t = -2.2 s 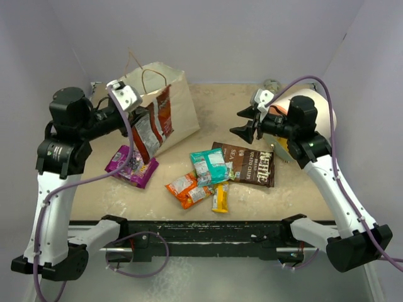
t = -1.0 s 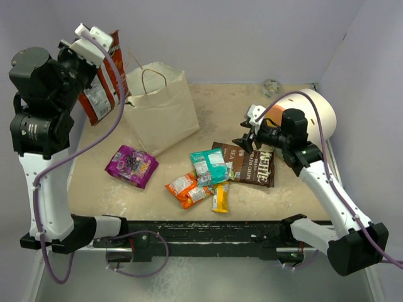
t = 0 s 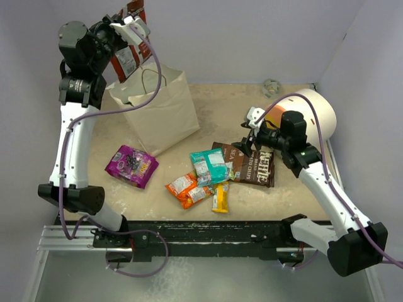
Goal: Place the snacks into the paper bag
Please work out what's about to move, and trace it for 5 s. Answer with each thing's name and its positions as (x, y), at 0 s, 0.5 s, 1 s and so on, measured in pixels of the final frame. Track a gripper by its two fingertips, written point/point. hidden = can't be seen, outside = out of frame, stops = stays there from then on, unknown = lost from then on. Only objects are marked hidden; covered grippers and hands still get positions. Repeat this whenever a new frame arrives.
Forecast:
red Doritos chip bag: (129, 41) (141, 57) (144, 70) (153, 82) (159, 93) (164, 105) hidden hidden hidden hidden hidden
robot's left gripper: (117, 15)/(117, 15) (134, 30)/(134, 30) (138, 46)/(138, 46) (144, 61)/(144, 61) (154, 78)/(154, 78) (166, 95)/(166, 95) (166, 103)/(166, 103) (165, 104)/(166, 106) (158, 91)/(163, 98) (140, 79)/(152, 91) (115, 76)/(135, 91)
robot's right gripper: (232, 143)/(240, 125) (232, 142)/(241, 124) (233, 142)/(242, 124) (233, 142)/(242, 123) (233, 142)/(242, 124) (233, 142)/(242, 124) (233, 143)/(242, 125) (233, 143)/(242, 124) (234, 144)/(243, 125) (233, 148)/(241, 131) (227, 152)/(234, 137)

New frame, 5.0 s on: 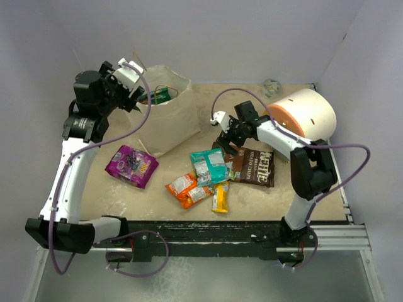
brown Kettle chip bag: (243, 165) (243, 165) (243, 165) (244, 162) (246, 157) (242, 153) (239, 151) (236, 152) (235, 152) (225, 149) (205, 142)
robot's left gripper: (114, 77)/(135, 92) (110, 88)/(134, 103) (109, 90)/(134, 106) (112, 96)/(136, 113) (138, 115)/(153, 134) (173, 133)/(178, 152) (200, 135)/(204, 153) (205, 135)/(210, 152) (208, 149)/(209, 153) (206, 153)/(206, 153) (196, 139)/(196, 139)
robot's right gripper: (226, 152)/(233, 137) (225, 155)/(232, 142) (226, 151)/(229, 147) (229, 149)/(229, 149) (237, 135)/(237, 135) (240, 133)/(240, 133) (240, 137)/(240, 137) (239, 140)/(239, 140) (239, 140)/(239, 140) (239, 142)/(243, 132) (240, 144)/(248, 128)

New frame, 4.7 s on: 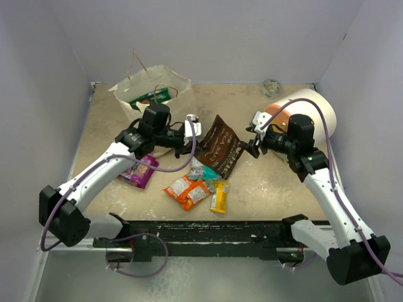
brown Kettle chip bag: (220, 148) (194, 142) (163, 142) (131, 135) (110, 99) (116, 62) (134, 53) (146, 59) (153, 72) (158, 84) (161, 97)
robot's left gripper: (203, 149)/(203, 149) (188, 132)/(188, 132) (150, 122)/(150, 122) (105, 106)/(105, 106) (74, 59)/(74, 59) (78, 12)/(78, 12) (108, 15)/(108, 15) (122, 18)/(122, 18) (129, 25)/(129, 25) (138, 44)/(138, 44) (144, 74)/(144, 74)

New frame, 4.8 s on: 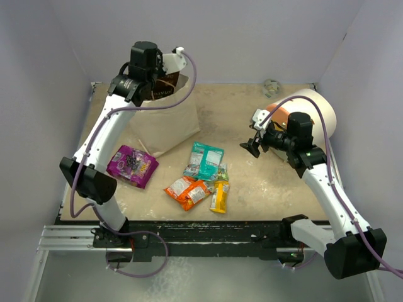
brown Kettle chip bag: (161, 94) (163, 104) (162, 105) (160, 106) (160, 107) (160, 107) (163, 100) (159, 104) stops
robot's left gripper: (143, 63)/(143, 63) (151, 88)/(151, 88) (151, 99)/(151, 99) (150, 100)/(151, 101) (150, 101)/(154, 105) (154, 102)/(154, 102) (156, 92)/(156, 92) (150, 99)/(152, 102) (152, 93)/(153, 94) (154, 89)/(154, 89) (156, 93)/(156, 93)

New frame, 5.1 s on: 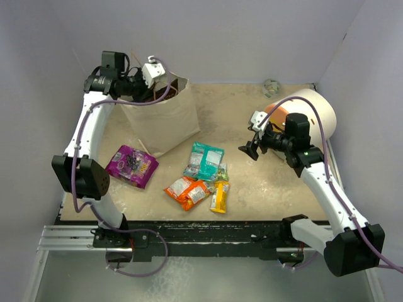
robot's left gripper: (155, 94)/(156, 95) (149, 87)/(155, 97) (127, 77)/(145, 98) (115, 119)/(135, 137) (126, 151)/(141, 169) (129, 152)/(144, 170) (131, 153)/(145, 171) (131, 153)/(145, 171) (128, 159)/(141, 177) (131, 159)/(143, 178) (131, 158)/(143, 177)
robot's right gripper: (238, 147)/(247, 128) (238, 147)/(247, 129) (238, 147)/(247, 129) (237, 148)/(245, 130) (220, 157)/(227, 141) (216, 151)/(225, 139) (217, 157)/(225, 147) (214, 158)/(220, 150) (216, 156)/(216, 155) (214, 158)/(217, 153) (209, 159)/(215, 145)

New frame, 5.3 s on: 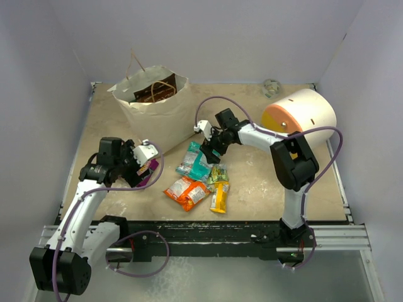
teal snack pouch: (198, 162) (197, 162) (201, 163) (205, 150) (191, 151) (180, 160) (181, 162) (175, 162) (151, 156) (123, 137) (107, 107)
robot's left gripper: (131, 158)/(143, 176) (131, 158)/(143, 176) (131, 156)/(143, 175) (142, 147)/(153, 168) (157, 140)/(166, 160) (169, 142)/(174, 155) (174, 151)/(174, 152) (169, 155)/(169, 155) (148, 153)/(148, 153) (114, 137)/(114, 137) (99, 97)/(99, 97)
robot's right gripper: (208, 162)/(214, 148) (209, 163)/(212, 156) (214, 160)/(214, 159) (216, 145)/(216, 144) (201, 145)/(201, 144) (190, 152)/(190, 152) (191, 152)/(191, 151) (192, 161)/(191, 142) (208, 156)/(211, 137) (219, 154)/(224, 135) (223, 146)/(230, 127)

